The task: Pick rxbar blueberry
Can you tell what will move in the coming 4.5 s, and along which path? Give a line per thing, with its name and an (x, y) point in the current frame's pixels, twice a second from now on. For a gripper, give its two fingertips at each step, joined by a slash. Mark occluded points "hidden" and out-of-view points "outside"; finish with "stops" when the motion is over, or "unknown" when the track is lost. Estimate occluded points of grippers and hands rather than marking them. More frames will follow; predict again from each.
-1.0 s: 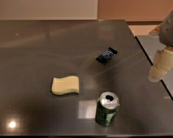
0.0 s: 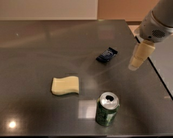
dark blue snack bar: (107, 55) (107, 55) (107, 55) (107, 55) (107, 55) (107, 55) (106, 55) (106, 55) (105, 54) (104, 51)
robot gripper: (132, 68)/(135, 32) (122, 65)/(127, 34) (115, 64)/(121, 35) (110, 65)/(116, 40) (108, 67)/(112, 44) (107, 65)/(110, 47) (106, 62)/(109, 50) (106, 59)/(107, 51) (106, 57)/(107, 50) (105, 53)/(106, 47)

